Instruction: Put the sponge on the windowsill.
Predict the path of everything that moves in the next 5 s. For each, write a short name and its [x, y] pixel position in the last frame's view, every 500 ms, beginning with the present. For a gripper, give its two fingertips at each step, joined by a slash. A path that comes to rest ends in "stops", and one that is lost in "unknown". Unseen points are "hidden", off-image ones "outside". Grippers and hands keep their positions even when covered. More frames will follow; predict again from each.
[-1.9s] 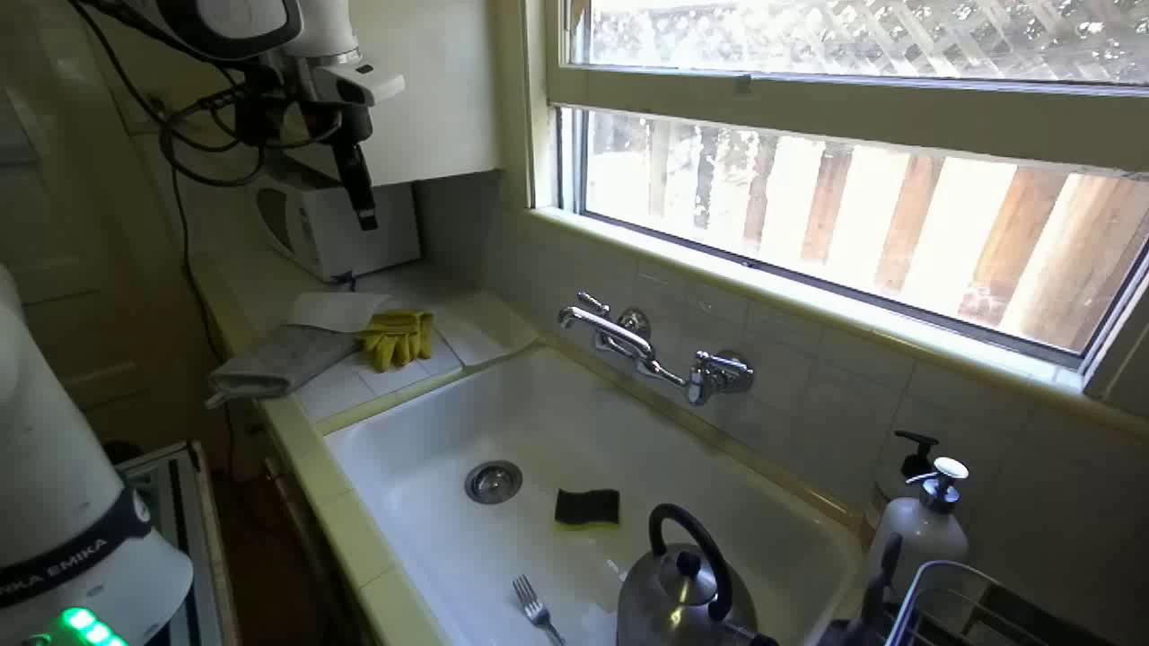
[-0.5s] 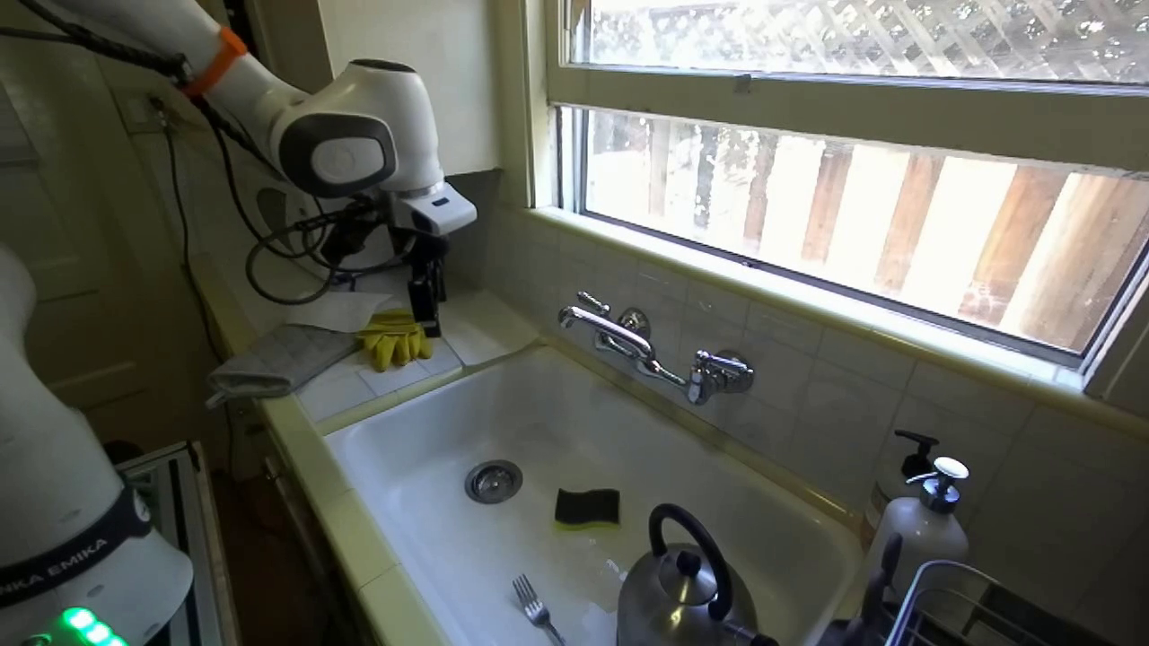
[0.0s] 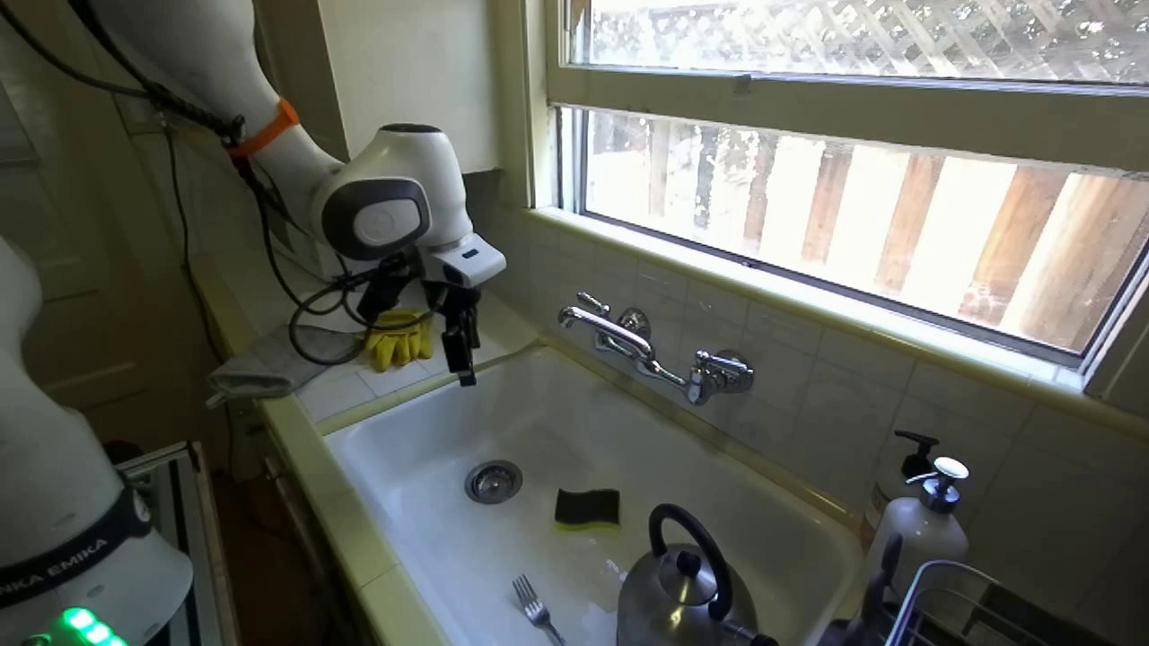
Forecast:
gripper: [469, 382]/[472, 348] [506, 432]/[506, 395] [519, 448]/[523, 409] [526, 452]/[526, 413] [560, 467]/[549, 432] [576, 487]/[564, 452] [576, 487]/[563, 453] [584, 483]/[570, 451] [582, 498]/[569, 463] [588, 510]/[576, 474] [592, 518]/[582, 482]

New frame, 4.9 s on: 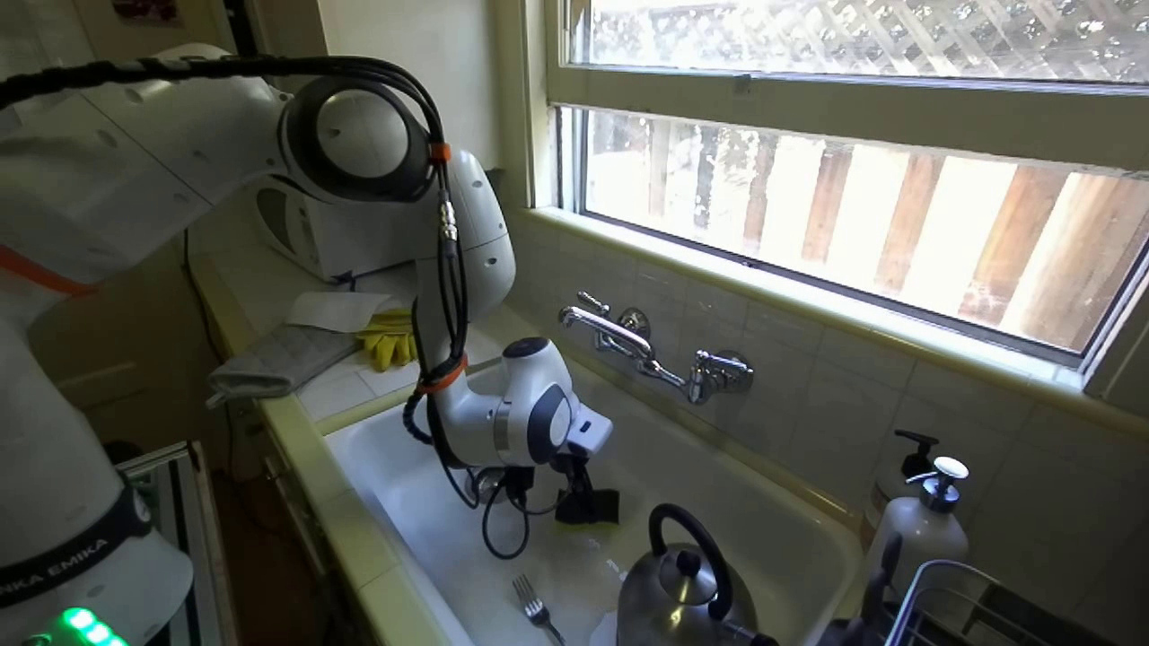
green and yellow sponge: [587, 510] [587, 509] [589, 504] [584, 495] [580, 485] [575, 473] [568, 439] [572, 387] [582, 345] [593, 325] [611, 296]
gripper: [593, 518]/[582, 481] [593, 522]/[582, 486] [595, 521]/[586, 494] [595, 510]/[593, 504] [591, 501]/[591, 501] [582, 495]/[582, 495] [578, 464]/[578, 464] [583, 412]/[583, 412] [598, 361]/[598, 361] [600, 349]/[600, 349] [638, 317]/[638, 317]

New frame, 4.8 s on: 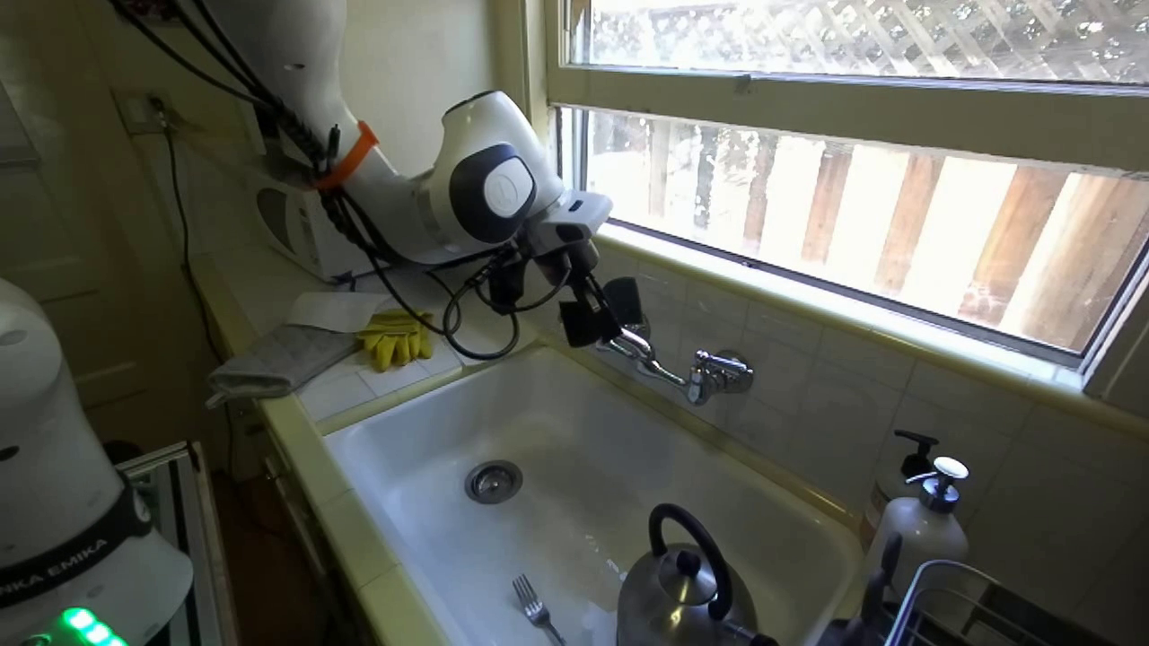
green and yellow sponge: [600, 312] [628, 272] [656, 235] [675, 224] [689, 223] [695, 228] [698, 226] [702, 222] [708, 222] [714, 223] [715, 234]
gripper: [616, 338]/[616, 338] [658, 291]/[658, 291] [671, 263]/[671, 263] [690, 249]/[690, 249] [703, 250]/[703, 250] [709, 253]/[709, 253] [712, 250]/[712, 250] [713, 247]/[713, 247] [719, 246]/[719, 246] [725, 247]/[722, 246] [737, 245]/[714, 237]

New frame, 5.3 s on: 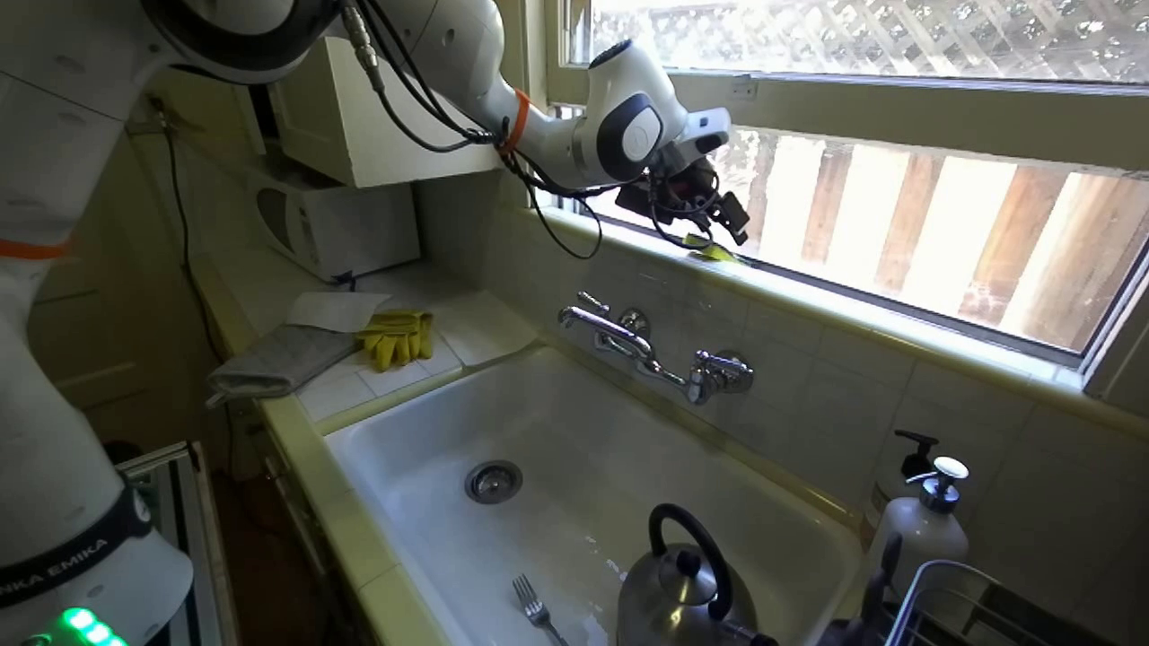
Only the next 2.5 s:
gripper: [742, 241]/[708, 231] [743, 240]/[707, 230] [742, 238]/[707, 228] [737, 238]/[702, 224] [726, 250]/[691, 232] [693, 264]/[654, 244]

